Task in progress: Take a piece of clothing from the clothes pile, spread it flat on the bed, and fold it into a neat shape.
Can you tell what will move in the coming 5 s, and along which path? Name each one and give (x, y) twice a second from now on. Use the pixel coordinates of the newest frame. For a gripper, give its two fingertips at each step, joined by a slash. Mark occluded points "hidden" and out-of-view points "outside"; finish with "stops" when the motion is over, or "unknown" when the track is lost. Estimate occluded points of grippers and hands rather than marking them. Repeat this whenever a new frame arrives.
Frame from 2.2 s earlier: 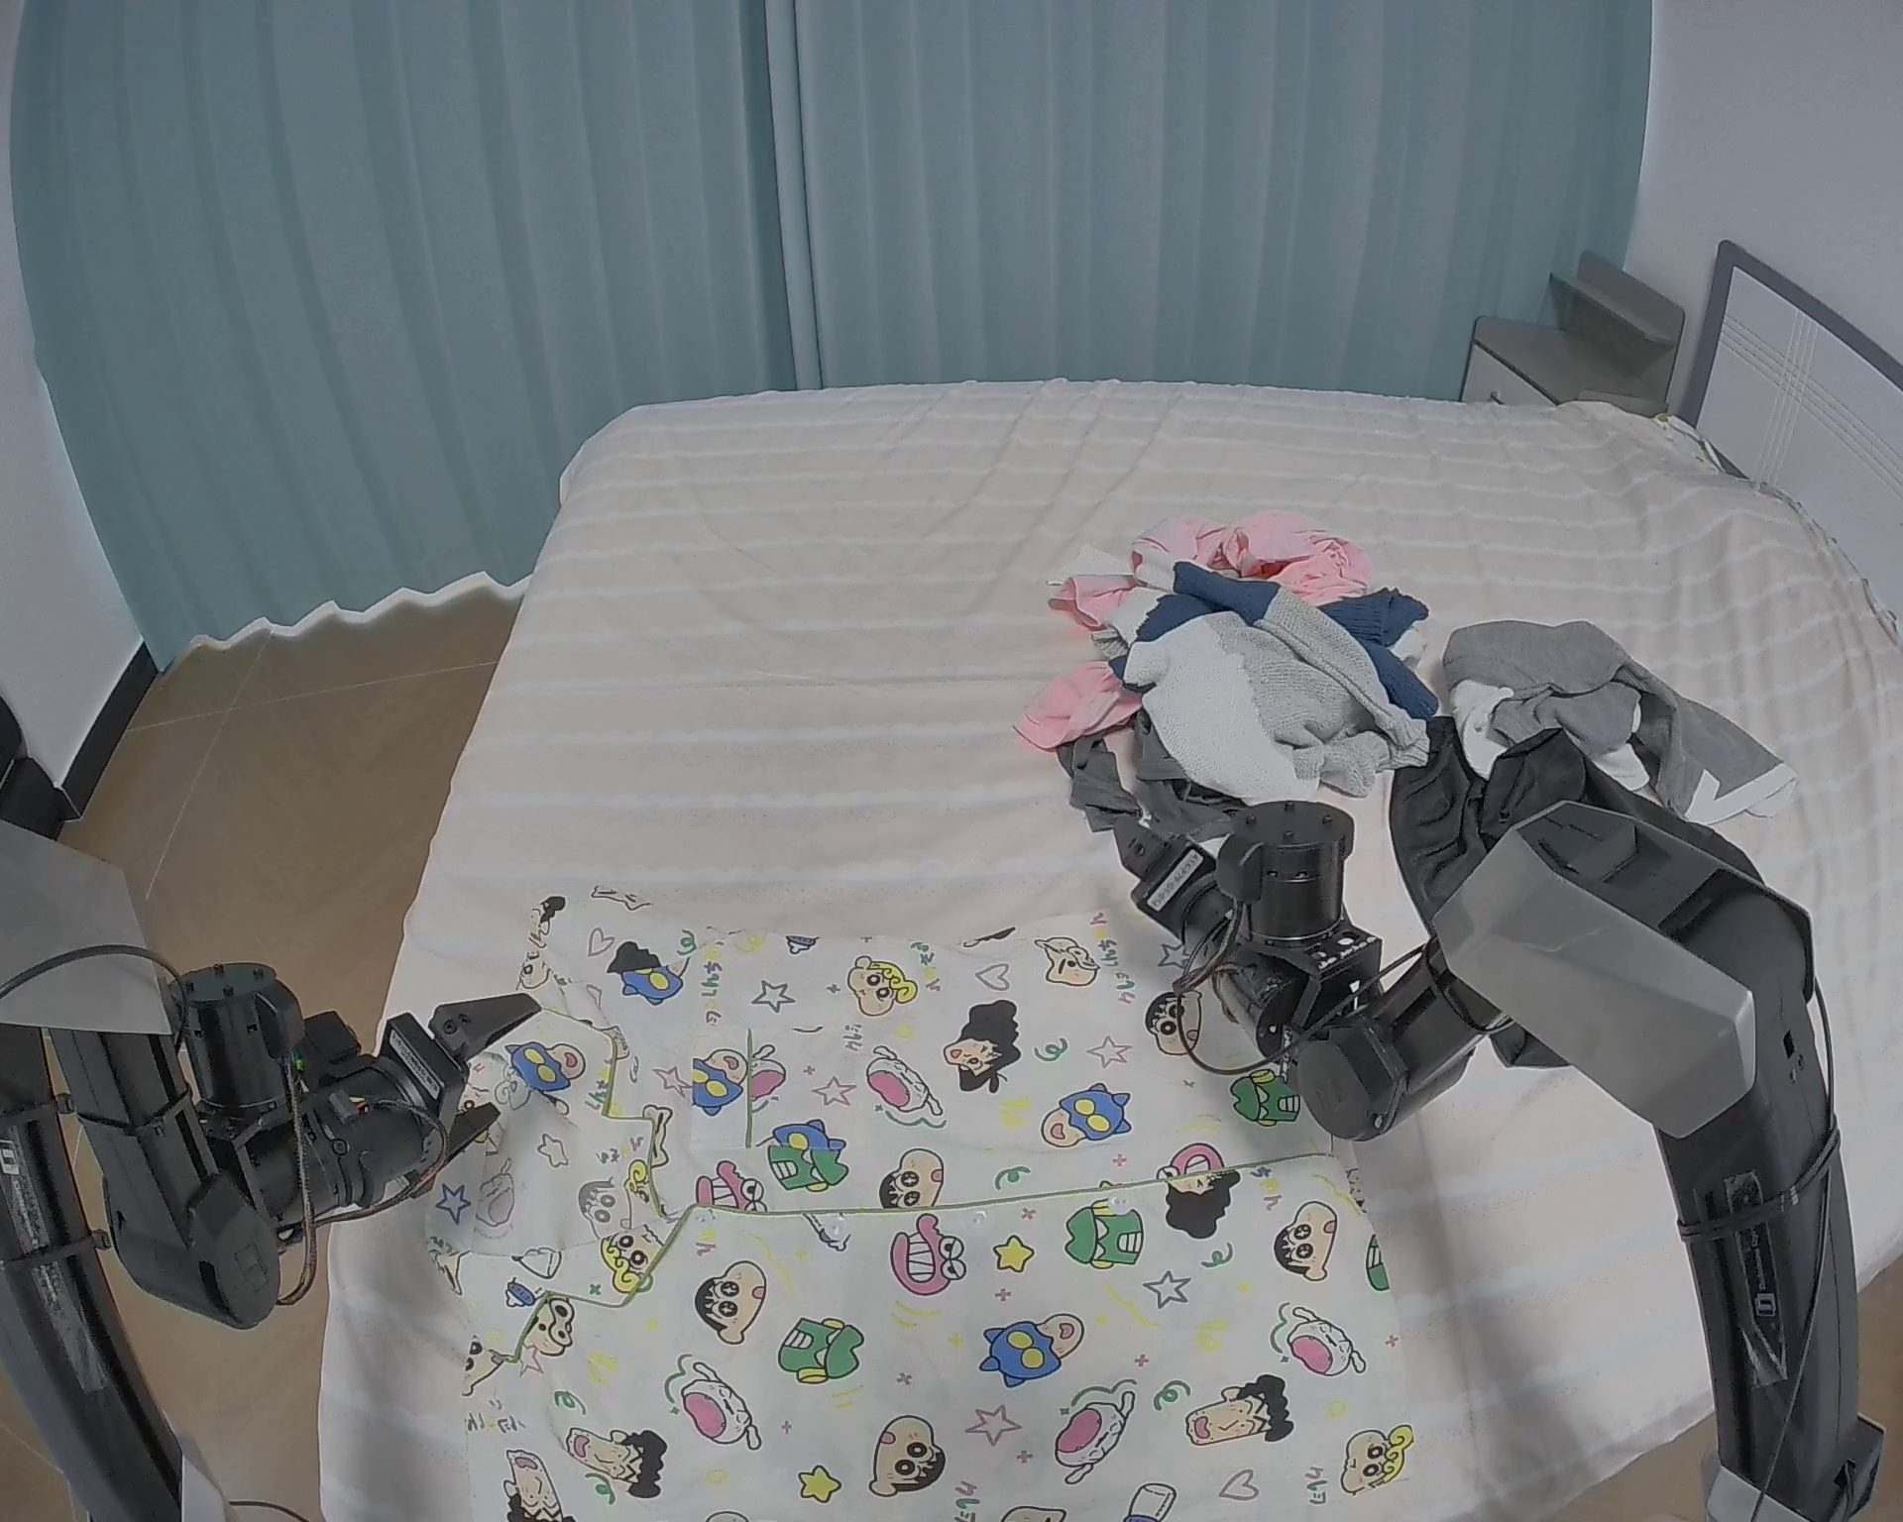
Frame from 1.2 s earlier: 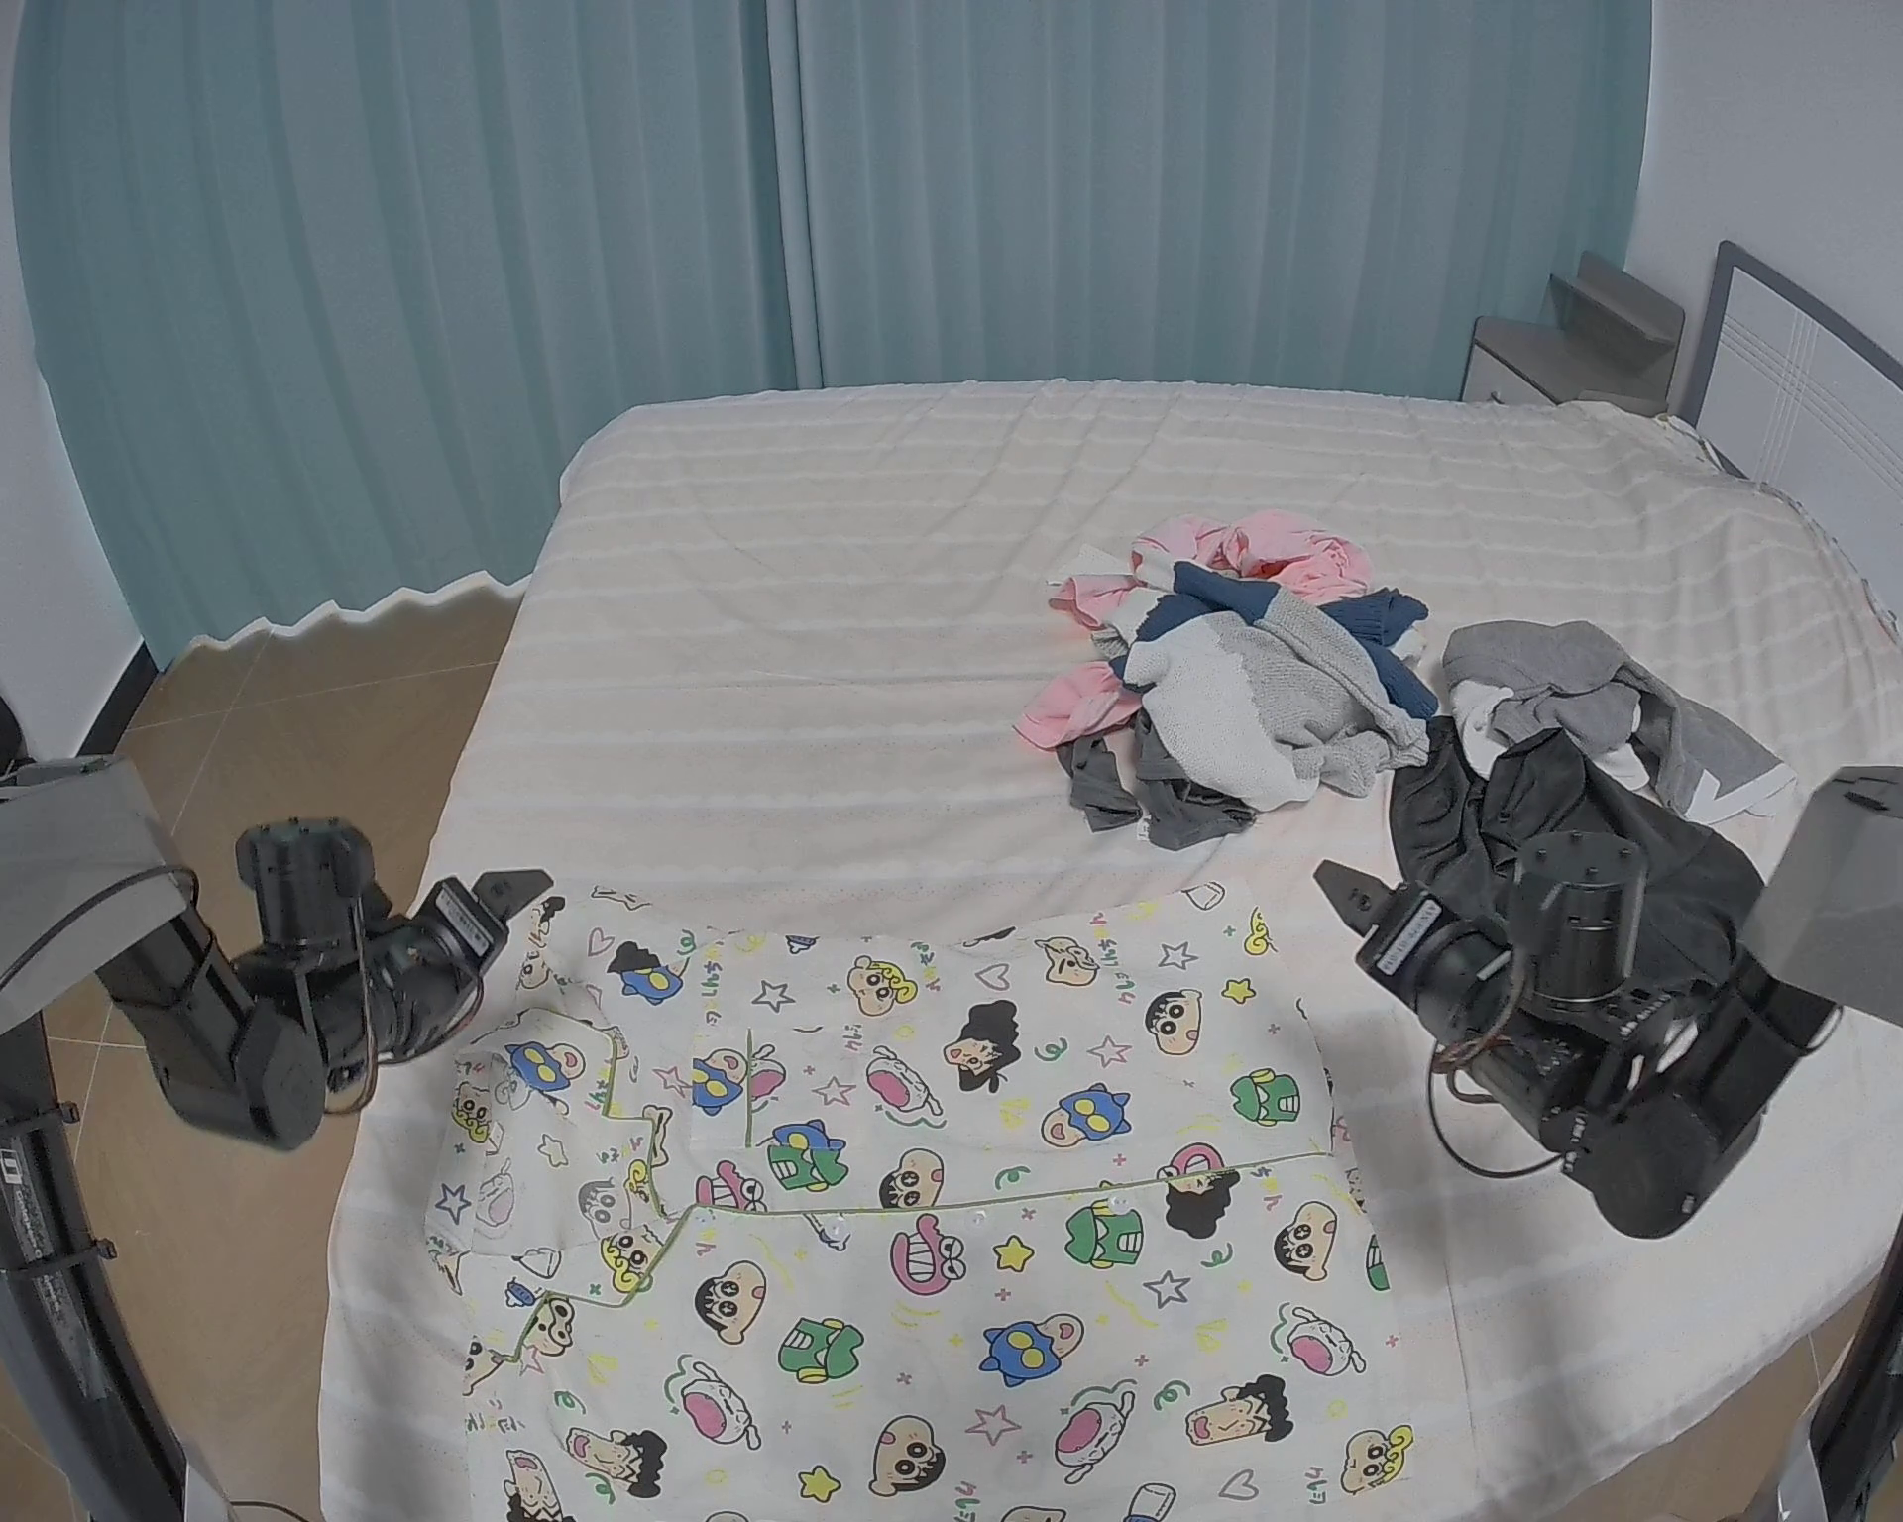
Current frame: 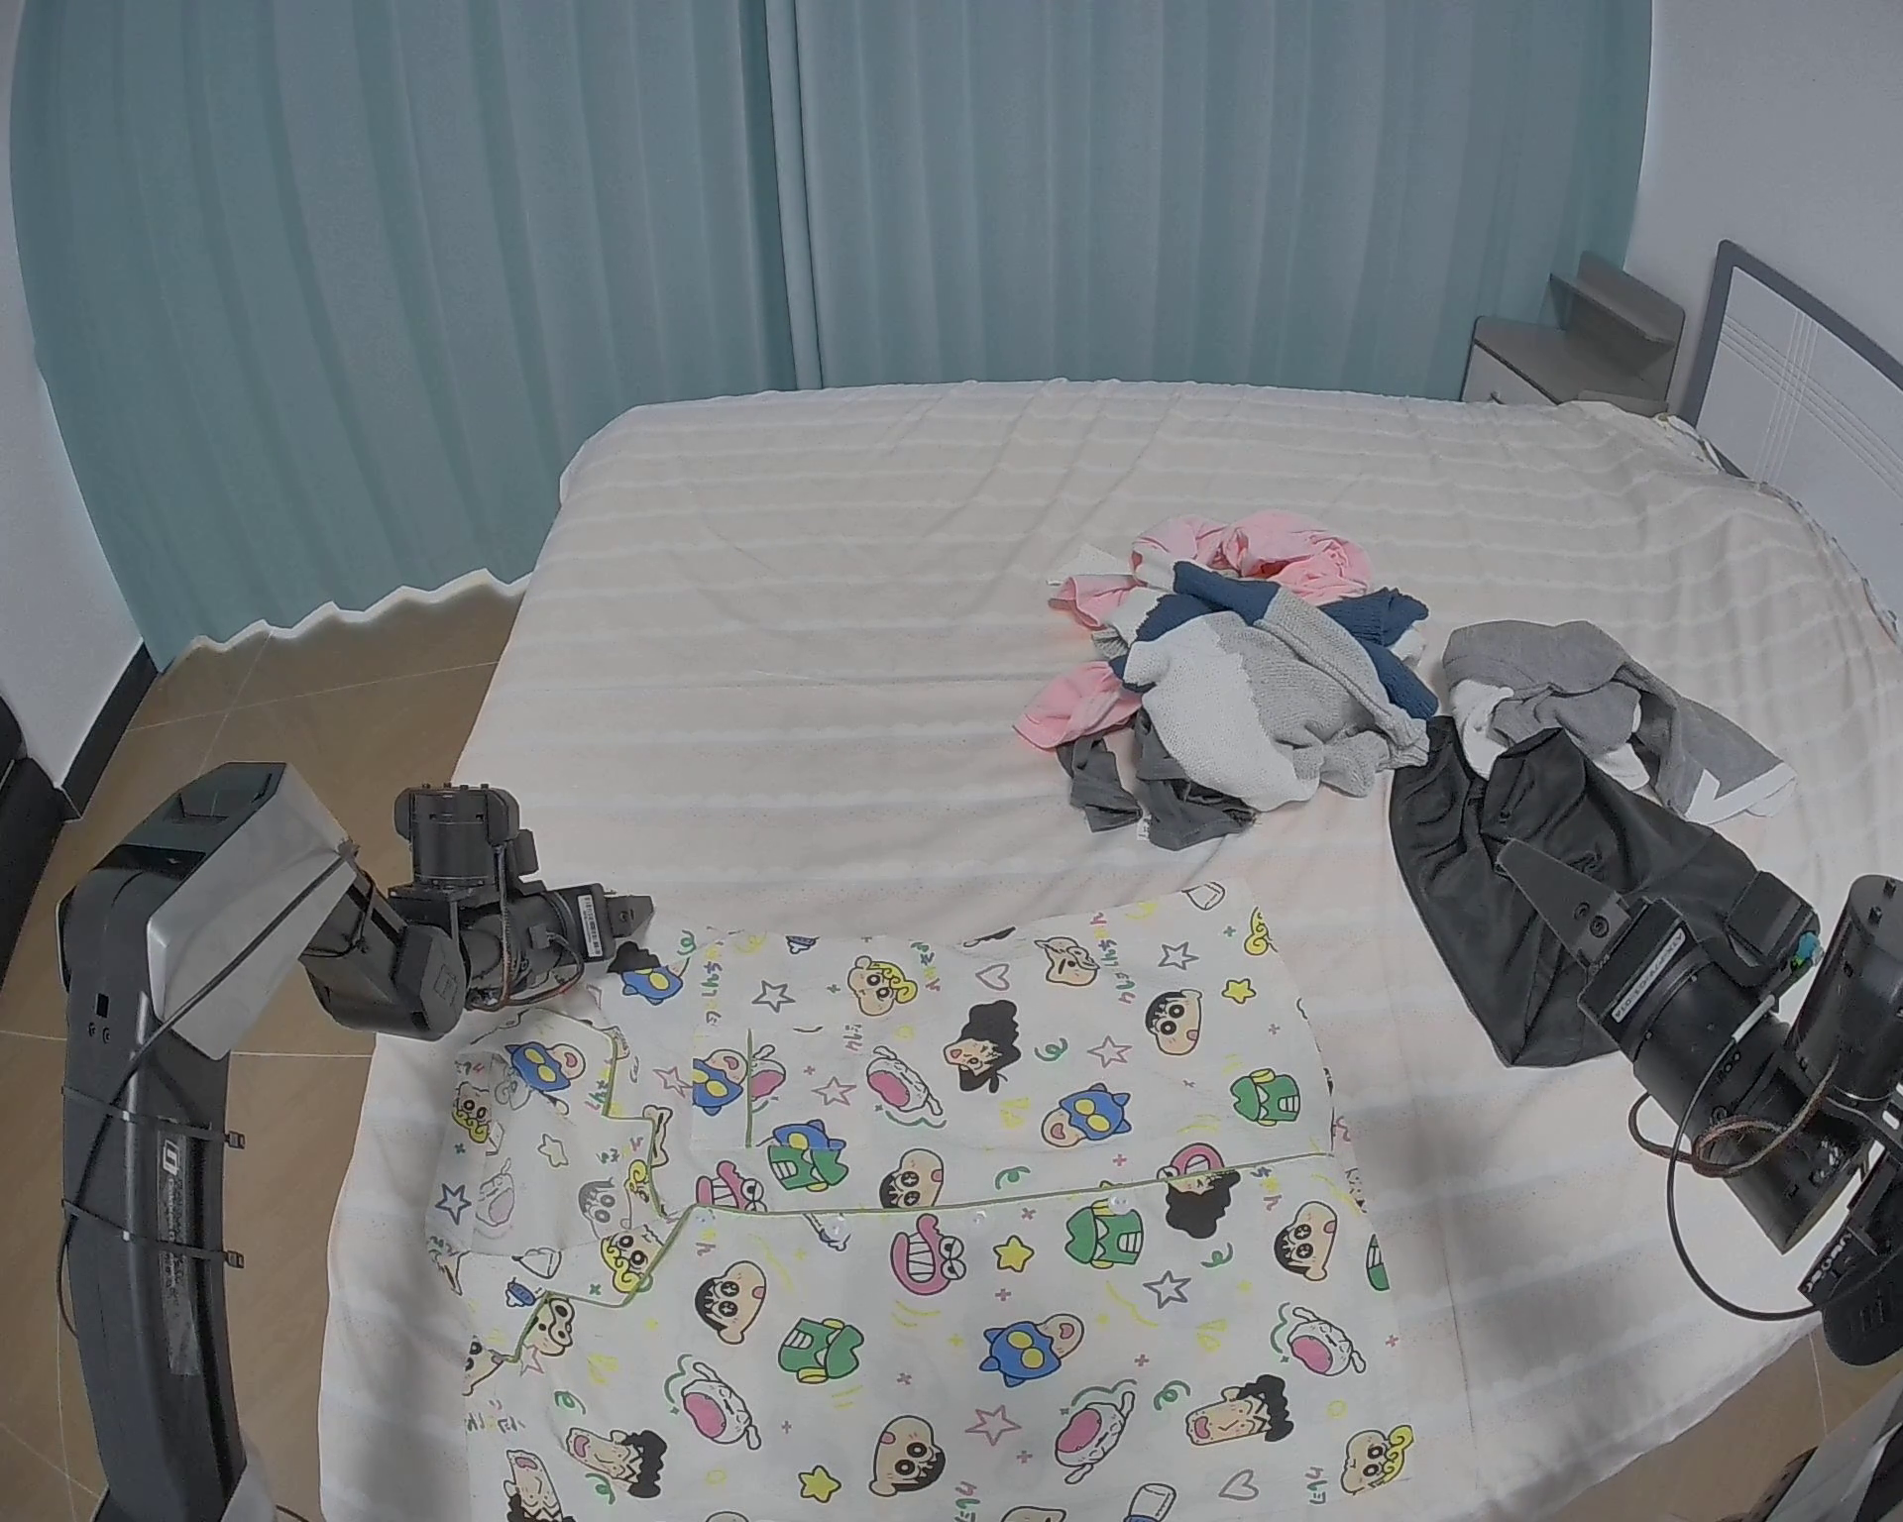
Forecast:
robot's left gripper: (543, 913)/(638, 899) (580, 930)/(585, 929) (567, 980)/(572, 979) (627, 1148)/(631, 1149) (599, 1176)/(684, 1204) (565, 1106)/(664, 1110) (537, 1044)/(640, 1011) (520, 1072)/(621, 998) (529, 1121)/(631, 1040) (557, 1130)/(647, 1030) (559, 1133)/(640, 1029)

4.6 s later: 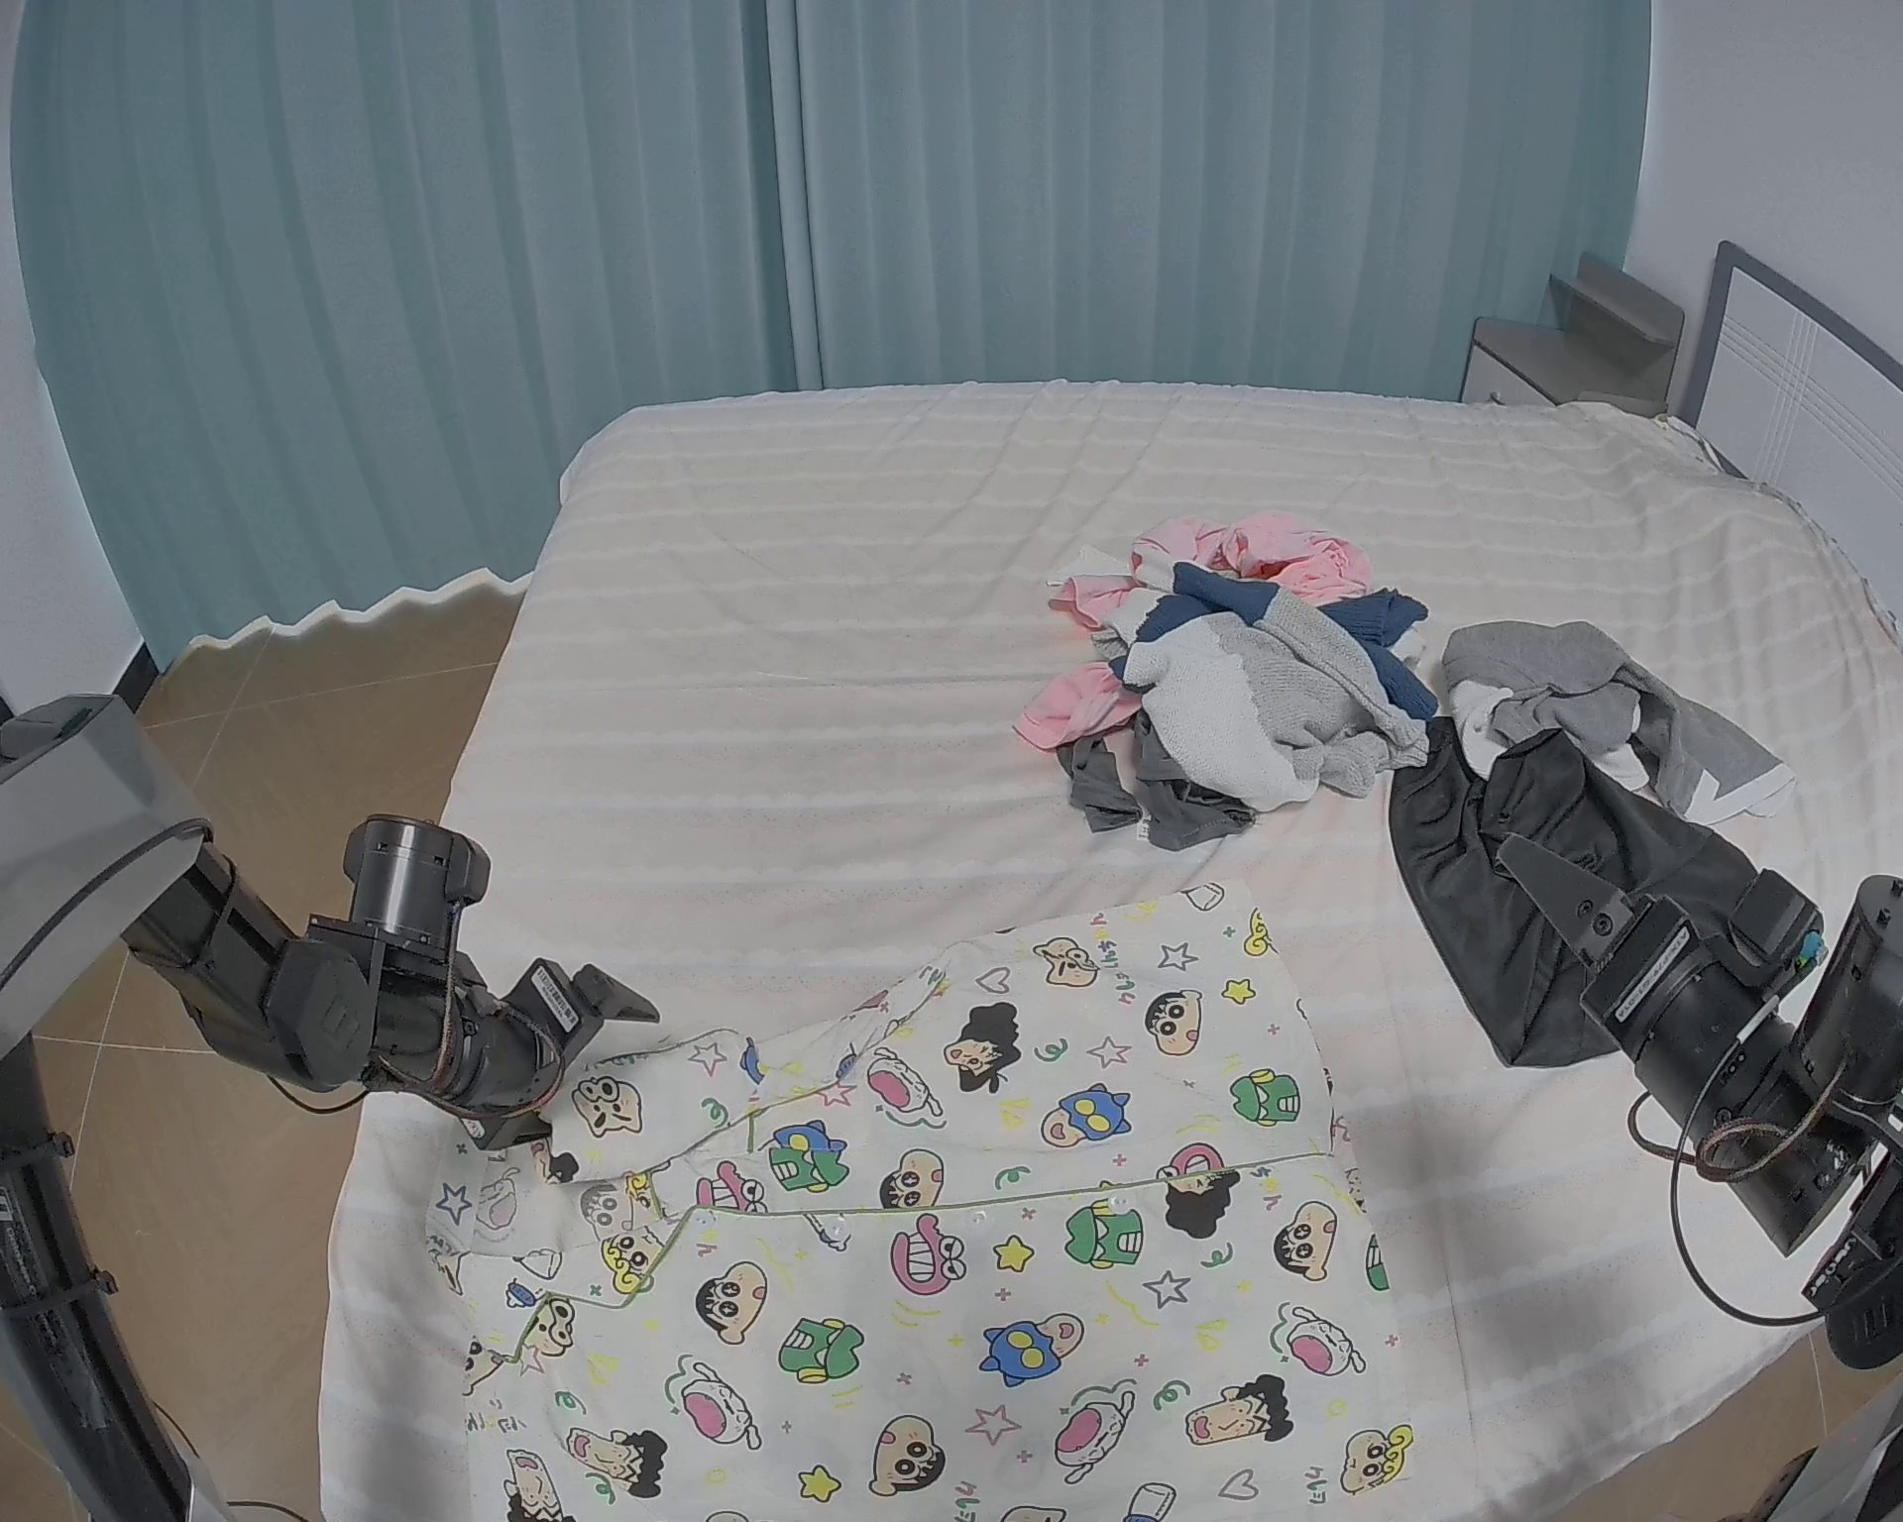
robot's left gripper: (561, 1116)/(645, 1011) (566, 1109)/(630, 1020) (603, 1062)/(607, 1058) (587, 914)/(590, 909) (562, 837)/(565, 833) (484, 864)/(566, 798) (509, 919)/(591, 853) (549, 879)/(638, 828) (574, 910)/(666, 866) (615, 895)/(620, 893) (584, 800)/(588, 798)

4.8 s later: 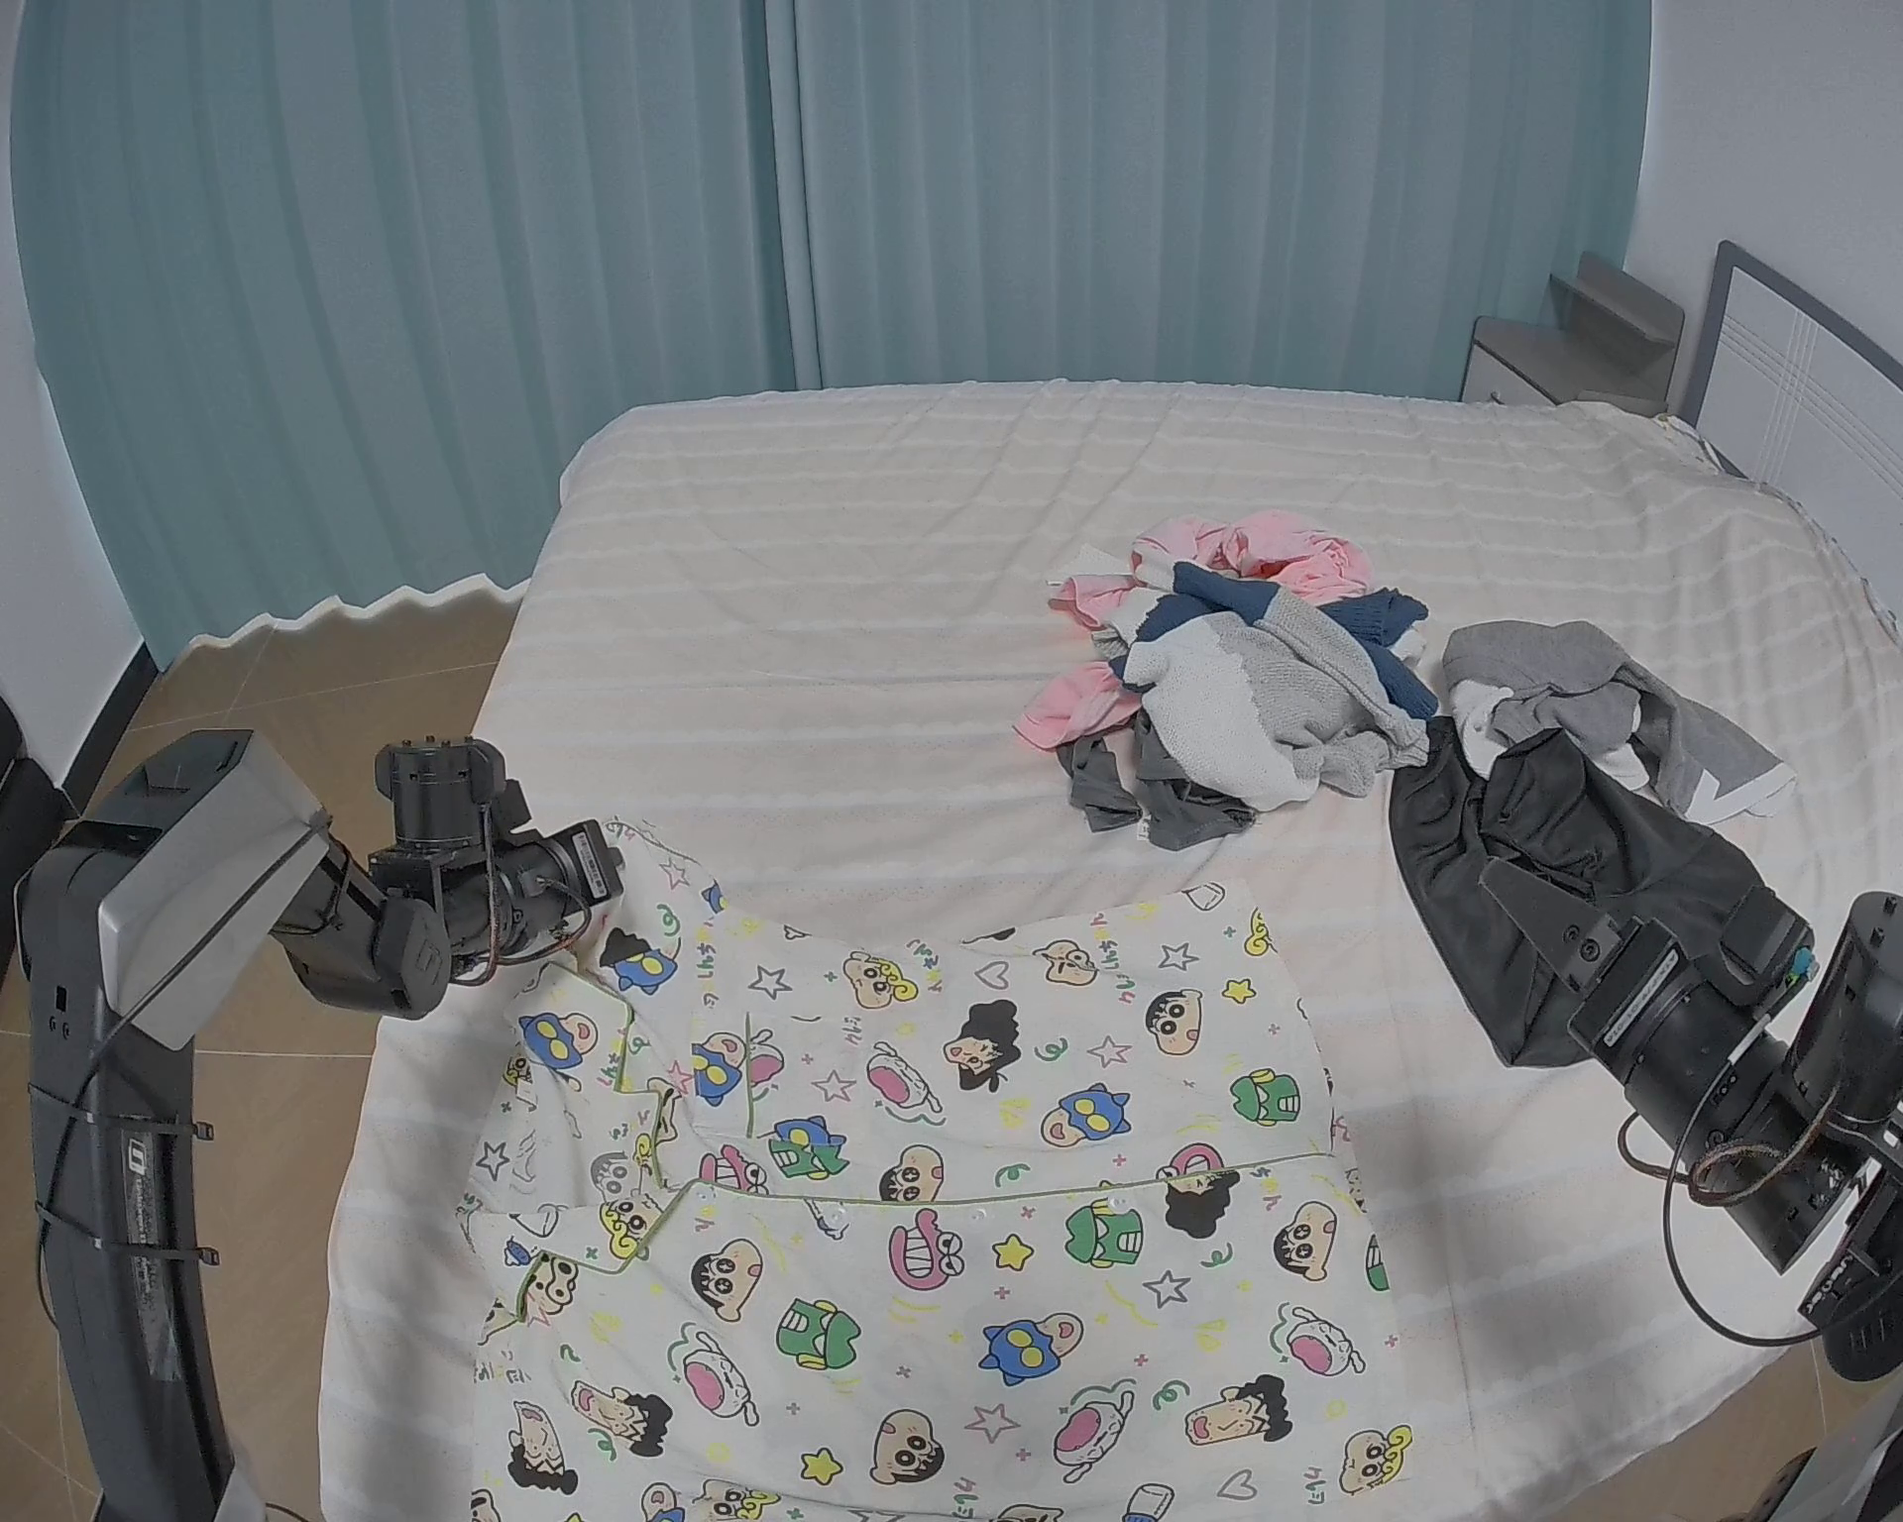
robot's left gripper: (599, 850)/(604, 848) (573, 801)/(578, 799) (508, 798)/(608, 759) (458, 920)/(547, 878) (421, 1069)/(486, 998) (409, 1143)/(490, 1084) (433, 1113)/(524, 1063) (472, 1140)/(567, 1094) (520, 1117)/(525, 1114) (483, 1077)/(487, 1074) (447, 1062)/(451, 1060)

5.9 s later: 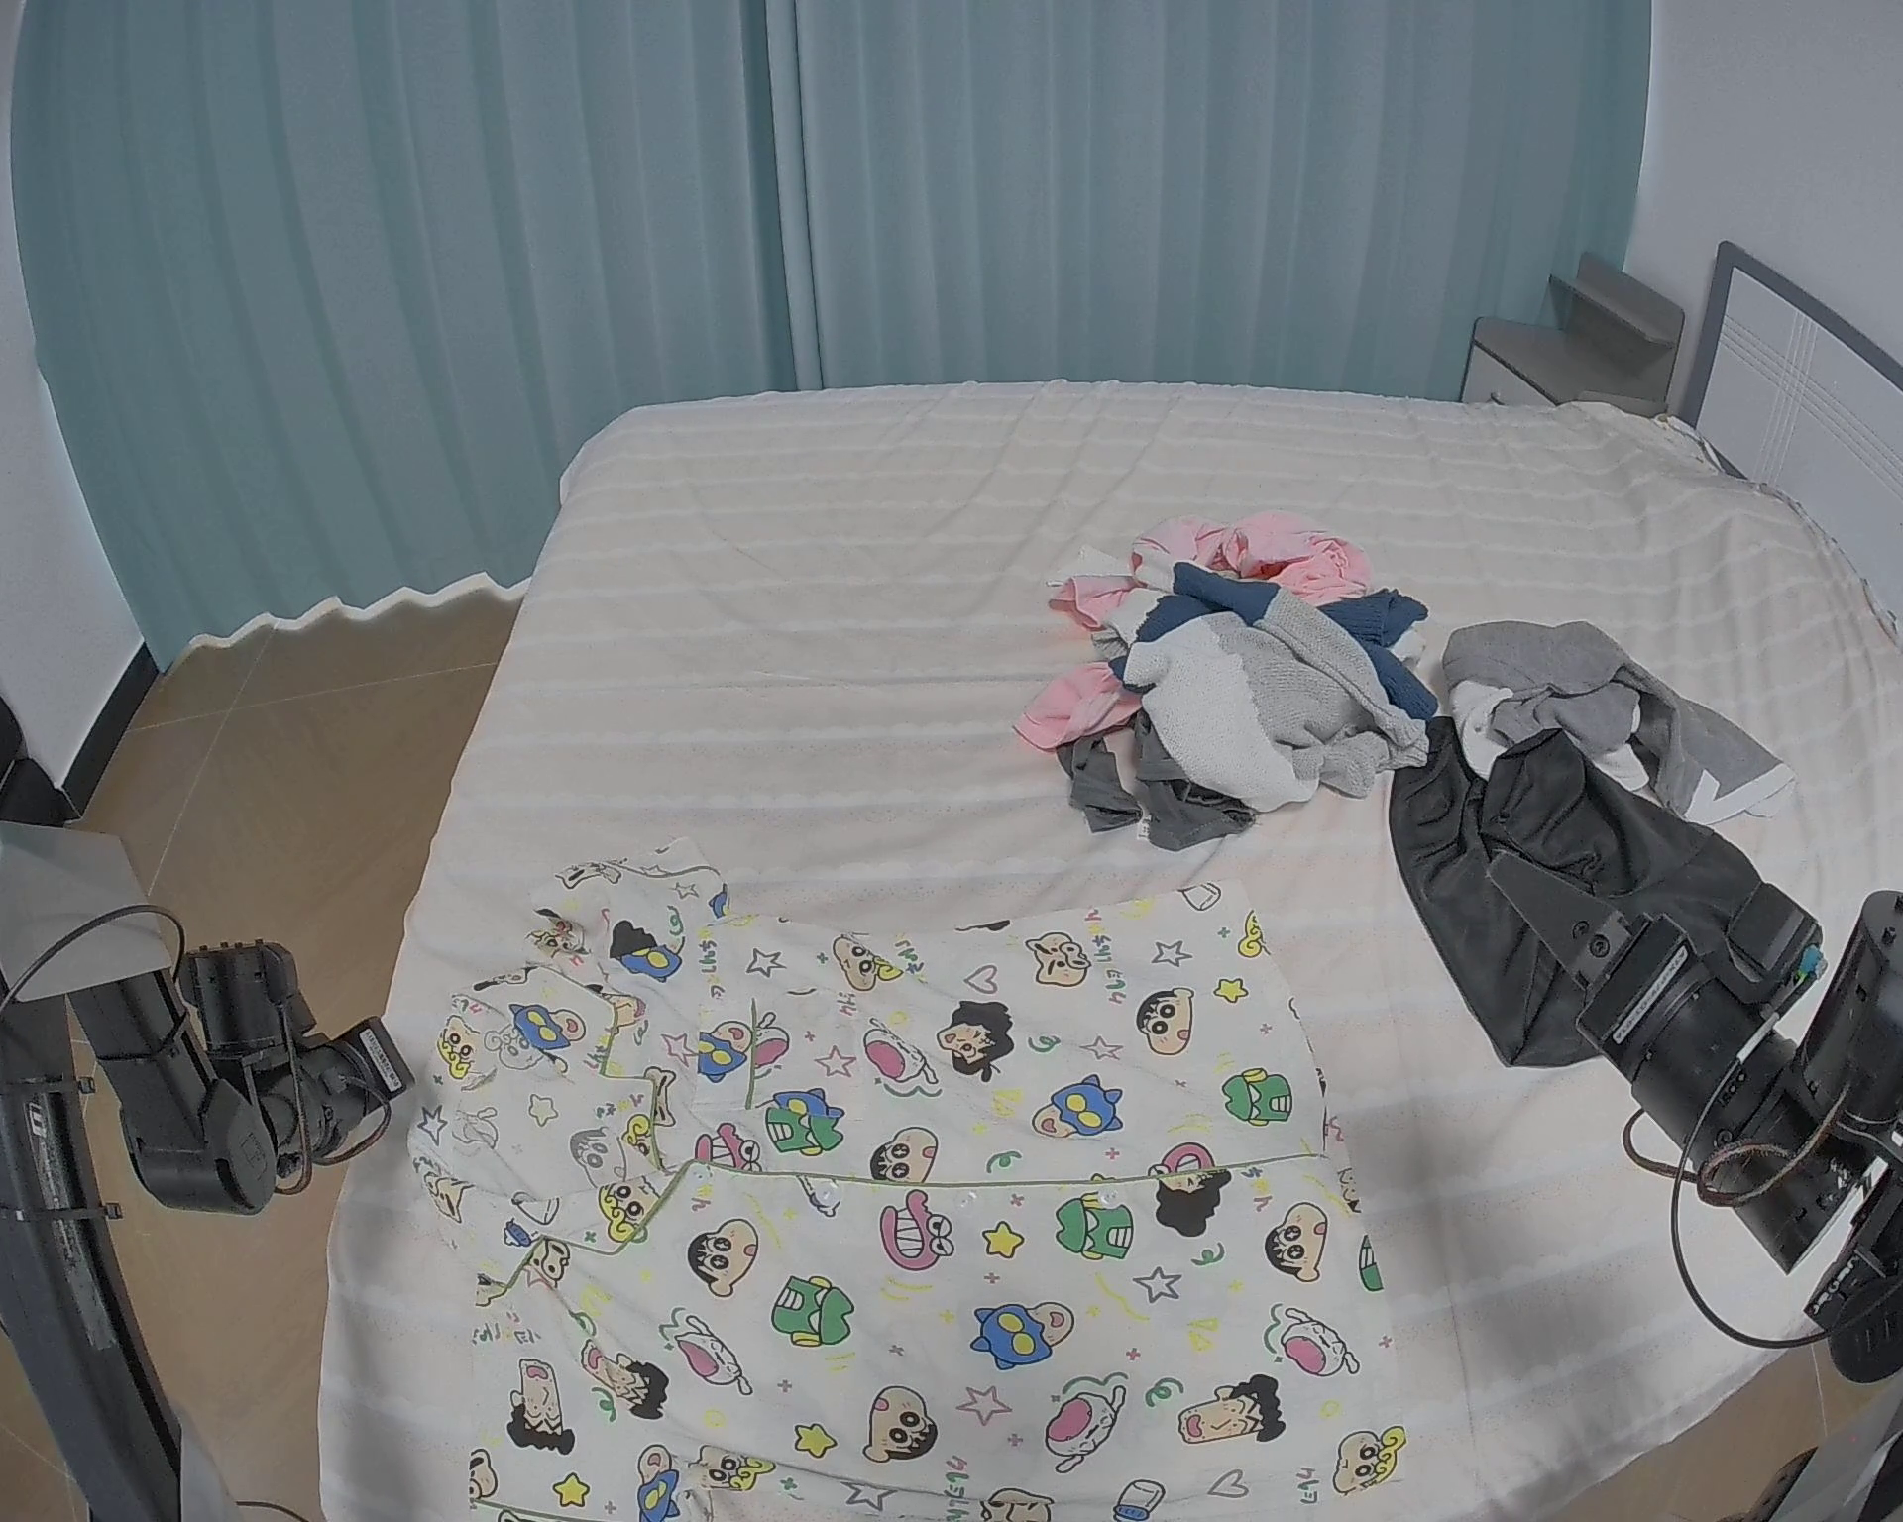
white cartoon-print pajama shirt: (904, 1213) (904, 1213) (900, 1194) (895, 1137) (895, 1066) stops
robot's left gripper: (383, 1058)/(387, 1056) (362, 1110)/(422, 1053) (370, 1199)/(425, 1114) (400, 1282)/(464, 1210) (414, 1290)/(491, 1243) (455, 1272)/(549, 1239) (503, 1306)/(600, 1275) (528, 1300)/(620, 1261) (561, 1278)/(565, 1276) (517, 1283)/(520, 1280) (504, 1269)/(508, 1266)
robot's right gripper: (1511, 848)/(1576, 933) (1497, 885)/(1563, 962) (1435, 1035)/(1505, 1097) (1394, 1089)/(1471, 1149) (1366, 1117)/(1450, 1171) (1368, 1111)/(1452, 1165) (1371, 1107)/(1453, 1161) (1369, 1110)/(1452, 1165) (1331, 1159)/(1422, 1210) (1307, 1225)/(1390, 1292) (1306, 1216)/(1380, 1295)

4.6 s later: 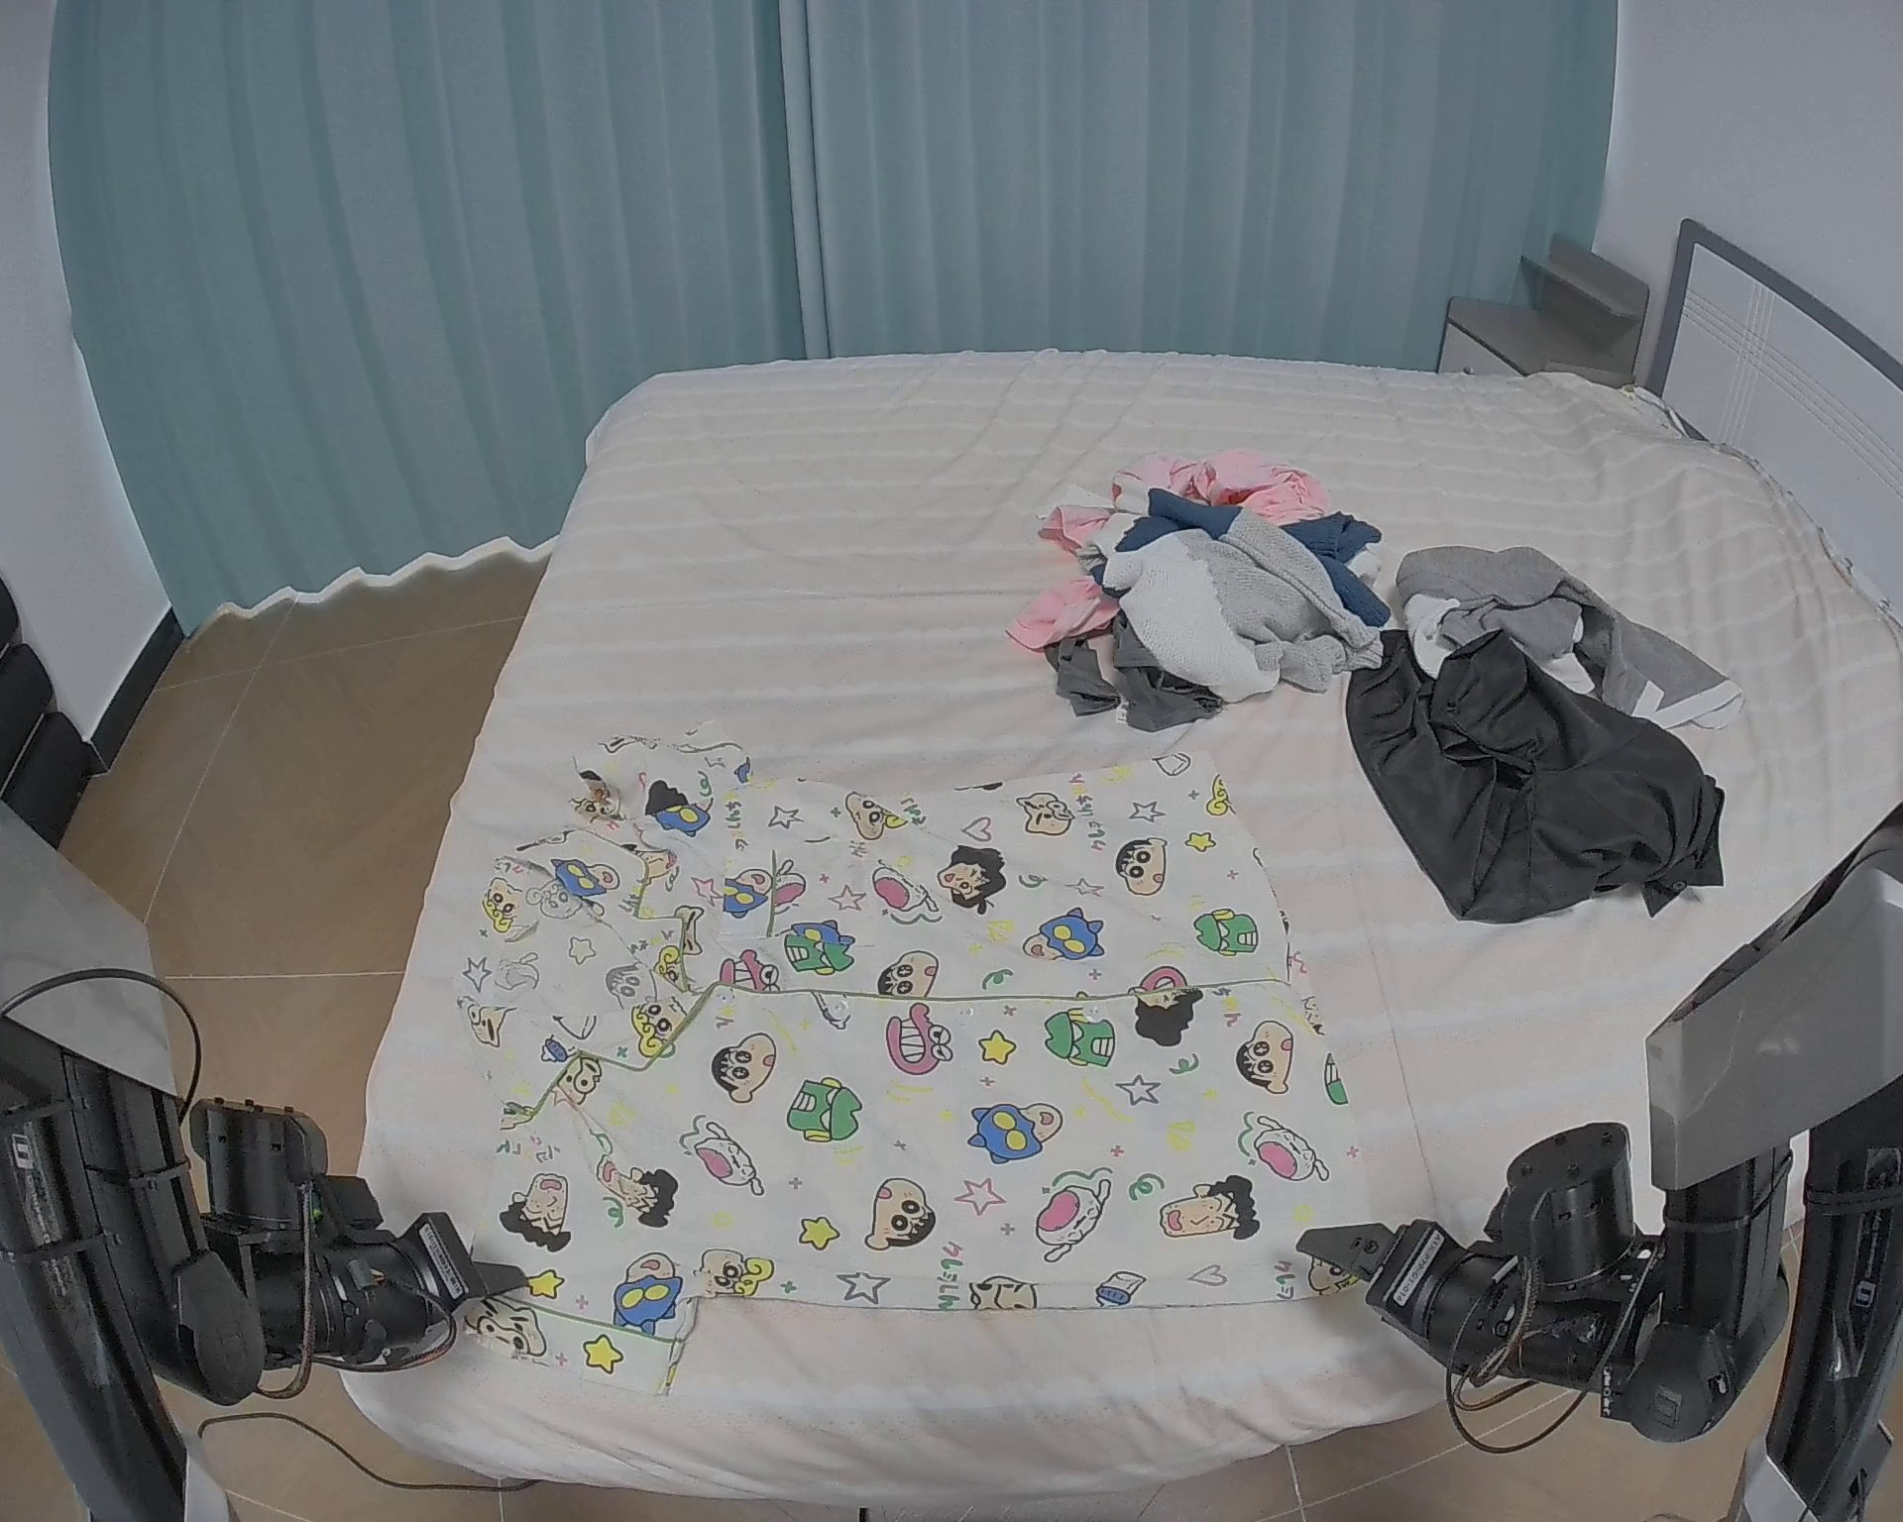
white cartoon-print pajama shirt: (892, 1052) (889, 1052) (889, 1052) (889, 1052) (891, 1062) (892, 1067) (893, 1071) (897, 1089) stops
robot's left gripper: (511, 1279)/(515, 1276) (504, 1268)/(508, 1265) (504, 1267)/(507, 1264) (503, 1267)/(506, 1264) (505, 1304)/(508, 1301) (502, 1350)/(505, 1347) (490, 1342)/(494, 1338) (487, 1374)/(490, 1371) (485, 1400)/(489, 1397) (479, 1420)/(484, 1418) (461, 1268)/(465, 1264)
robot's right gripper: (1308, 1229)/(1388, 1299) (1301, 1205)/(1374, 1286) (1279, 1185)/(1358, 1261) (1320, 1239)/(1324, 1243) (1343, 1256)/(1347, 1259) (1343, 1278)/(1347, 1280) (1352, 1260)/(1357, 1262) (1369, 1274)/(1373, 1276) (1385, 1291)/(1390, 1293) (1387, 1294)/(1392, 1296) (1386, 1201)/(1390, 1204)

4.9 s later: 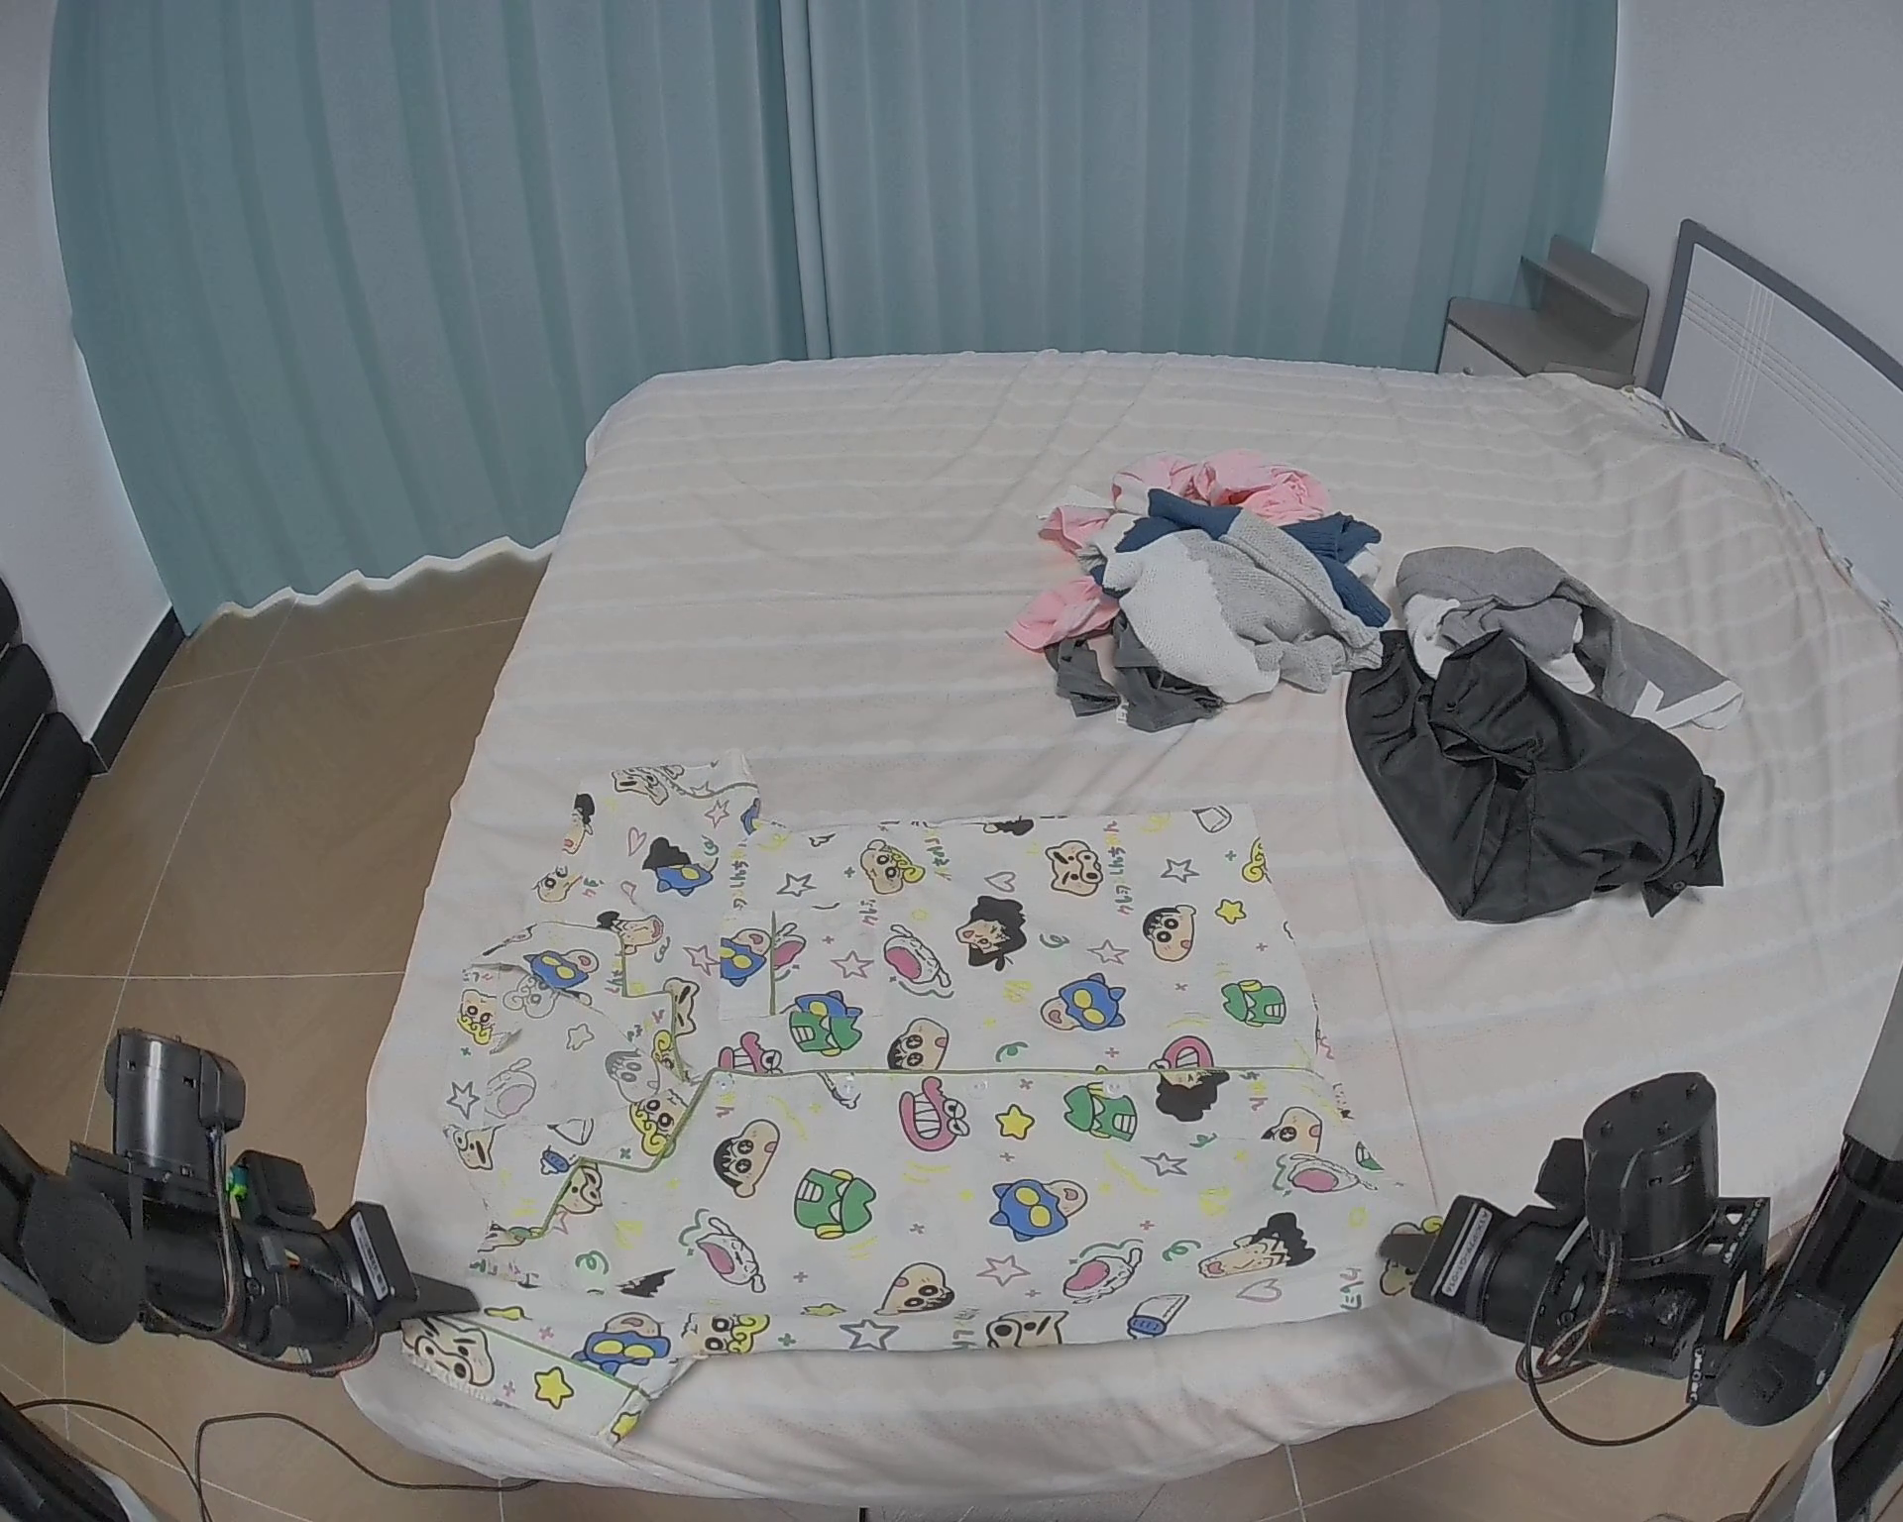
white cartoon-print pajama shirt: (901, 1103) (890, 1049) (883, 1012) stops
robot's left gripper: (465, 1300)/(468, 1297) (459, 1113)/(463, 1109) (503, 1015)/(506, 1009) (537, 985)/(540, 980) (539, 986)/(542, 981) (520, 994)/(553, 933) (435, 890)/(495, 784) (479, 1091)/(538, 959) (526, 1171)/(586, 1034) (587, 1156)/(648, 1032) (584, 1167)/(646, 1046)
robot's right gripper: (1387, 1224)/(1392, 1227) (1369, 1097)/(1373, 1100) (1331, 1022)/(1335, 1026) (1309, 1024)/(1318, 1030) (1335, 952)/(1415, 1019) (1461, 914)/(1528, 996) (1562, 838)/(1609, 931) (1579, 817)/(1620, 912) (1583, 803)/(1621, 899) stops

